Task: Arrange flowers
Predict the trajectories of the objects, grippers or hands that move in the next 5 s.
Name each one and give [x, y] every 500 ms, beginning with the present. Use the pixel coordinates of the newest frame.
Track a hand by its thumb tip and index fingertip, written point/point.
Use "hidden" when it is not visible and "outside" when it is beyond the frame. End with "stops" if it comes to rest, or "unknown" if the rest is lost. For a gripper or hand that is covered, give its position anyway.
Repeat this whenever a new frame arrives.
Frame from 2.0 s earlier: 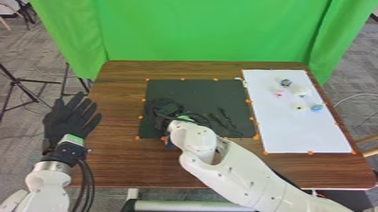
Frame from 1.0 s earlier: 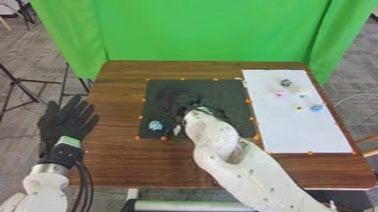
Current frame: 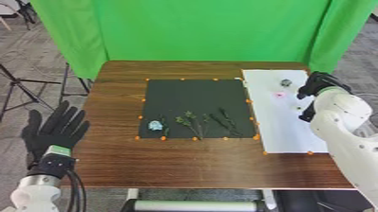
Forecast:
small white flower: [299, 107] hidden [297, 108] [277, 103] [205, 81] [167, 97] [164, 105] [159, 107] [159, 105] hidden hidden
left hand: [34, 111]/[66, 102] [32, 112]/[64, 104] [32, 110]/[64, 101] [34, 110]/[65, 102] [42, 110]/[73, 102] [56, 105]/[85, 99] [61, 105]/[88, 100] [63, 108]/[90, 104] [61, 107]/[89, 102] stops
right hand: [299, 97]/[301, 90] [294, 115]/[293, 108] [297, 114]/[296, 108] [277, 108]/[276, 102] [206, 86]/[207, 77] [167, 102]/[168, 93] [165, 109]/[166, 101] [162, 112]/[162, 104] [161, 110]/[159, 102] [164, 112]/[161, 100] [165, 110]/[161, 96]

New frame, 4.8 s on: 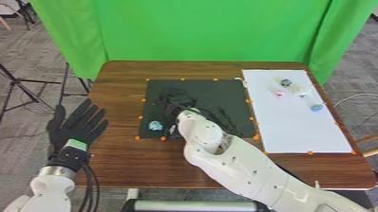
blue flower: [317, 108] [317, 108] [317, 108] hidden hidden hidden [317, 108] [314, 109] [282, 105] [243, 101] [180, 88]
left hand: [60, 106]/[89, 100] [60, 106]/[89, 100] [49, 106]/[79, 99] [41, 108]/[72, 101] [35, 111]/[67, 103] [36, 112]/[67, 105] [39, 112]/[69, 105] [41, 112]/[72, 104] [39, 112]/[70, 104] [36, 112]/[67, 105] [48, 106]/[78, 100]
right hand: [164, 111]/[161, 98] [166, 108]/[162, 93] [215, 77]/[223, 65] [267, 104]/[275, 90] [307, 121]/[313, 108] [311, 111]/[320, 96] [314, 109]/[316, 102] [314, 112]/[314, 106] [284, 110]/[284, 102] [247, 106]/[247, 97] [184, 94]/[182, 84]

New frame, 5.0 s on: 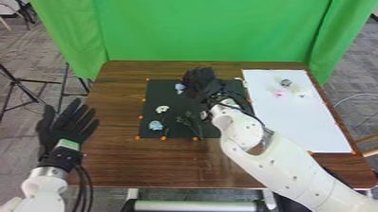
blue flower: [180, 88] [187, 98] [187, 112] stops
pink flower: [279, 94] [279, 94] [279, 94] [279, 94] hidden hidden hidden hidden [266, 102] [233, 100] [208, 107]
right hand: [184, 94]/[182, 84] [191, 102]/[190, 93] [195, 108]/[190, 96] [204, 103]/[199, 88] [250, 97]/[251, 80] [267, 98]/[268, 84] [273, 102]/[274, 91] [276, 104]/[276, 97] [263, 101]/[263, 96] [230, 99]/[231, 93] [206, 106]/[206, 99]

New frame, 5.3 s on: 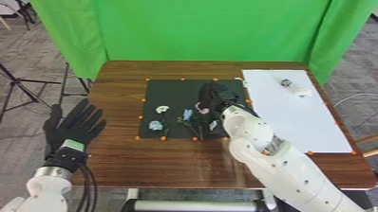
large white flower: [301, 92] [301, 92] hidden hidden hidden [294, 97] [266, 98] [237, 99] [220, 102] [222, 108] [223, 111]
left hand: [56, 105]/[86, 100] [48, 105]/[79, 99] [39, 107]/[70, 100] [33, 113]/[65, 105] [39, 111]/[71, 103] [40, 111]/[72, 102] [42, 110]/[73, 101] stops
right hand: [201, 108]/[200, 101] [204, 108]/[201, 97] [257, 95]/[260, 83] [289, 93]/[294, 81] [293, 96]/[294, 89] [293, 104]/[292, 97] [265, 104]/[264, 96] [238, 104]/[237, 94] [222, 105]/[220, 95] [223, 108]/[220, 97] [230, 114]/[226, 101]

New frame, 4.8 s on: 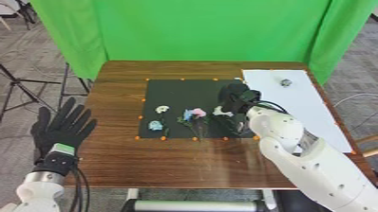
dark grey-blue flower: [286, 83] [286, 83] [286, 83] [286, 83] [286, 83] [286, 83] hidden [286, 83] [285, 85] [284, 91] [277, 95]
left hand: [43, 108]/[72, 99] [41, 108]/[72, 100] [40, 109]/[72, 100] [43, 107]/[74, 99] [43, 107]/[74, 99] [43, 107]/[74, 100] [52, 104]/[80, 97] [57, 100]/[86, 91] stops
right hand: [224, 110]/[220, 98] [238, 119]/[236, 106] [247, 127]/[247, 112] [229, 128]/[223, 122] [227, 131]/[223, 122] [252, 103]/[256, 89] [266, 79]/[273, 64] [283, 84]/[283, 75] [282, 89]/[283, 83] [277, 94]/[281, 88] [271, 94]/[275, 89]

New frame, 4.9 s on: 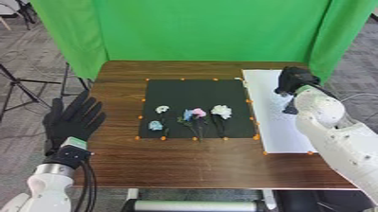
dark grey-blue flower: [283, 92] [255, 107] [238, 122] [235, 122] [231, 122] stops
left hand: [57, 99]/[86, 91] [53, 98]/[82, 91] [51, 98]/[83, 91] [50, 96]/[82, 89] [49, 94]/[81, 88] [43, 92]/[76, 86] [25, 93]/[59, 84] [13, 95]/[49, 85] [4, 95]/[41, 84] [0, 98]/[34, 84] [0, 98]/[34, 85]
right hand: [276, 92]/[281, 86] [248, 104]/[252, 99] [233, 119]/[236, 113] [251, 108]/[252, 102] [269, 97]/[269, 90] [278, 89]/[278, 81] [265, 90]/[266, 81] [264, 90]/[266, 81] [263, 90]/[264, 80] [260, 90]/[262, 81] [258, 90]/[259, 82]

